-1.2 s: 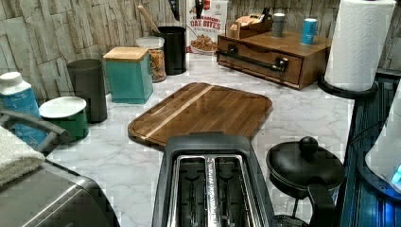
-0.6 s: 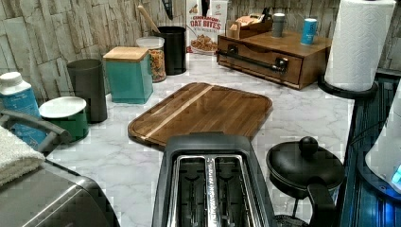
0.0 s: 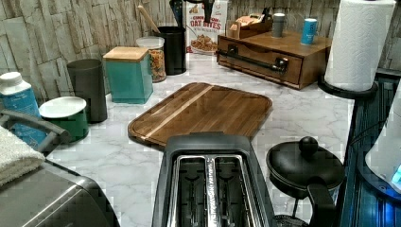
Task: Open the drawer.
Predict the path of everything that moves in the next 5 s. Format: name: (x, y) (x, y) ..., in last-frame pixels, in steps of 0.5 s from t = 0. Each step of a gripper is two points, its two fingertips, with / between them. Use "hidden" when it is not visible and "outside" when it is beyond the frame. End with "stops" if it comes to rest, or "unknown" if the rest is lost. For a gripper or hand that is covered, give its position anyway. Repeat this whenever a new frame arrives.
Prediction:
black robot gripper: (180, 27)/(207, 23) (194, 35)/(219, 30) (205, 39)/(227, 33) (215, 42)/(235, 36) (226, 46)/(242, 39) (227, 52)/(244, 43) (229, 58)/(247, 49) (231, 67)/(250, 58) (232, 70)/(251, 61) (232, 73)/(250, 64) (225, 74)/(244, 65)

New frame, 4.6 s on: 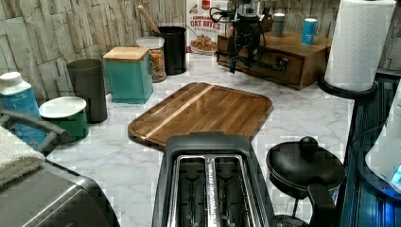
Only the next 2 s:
wooden drawer with black handle: (274, 55) (270, 57) (251, 64) (245, 67) (241, 68)
black robot gripper: (232, 73)/(250, 64) (223, 74)/(243, 65) (198, 82)/(221, 73) (191, 85)/(213, 76) (186, 88)/(209, 78)

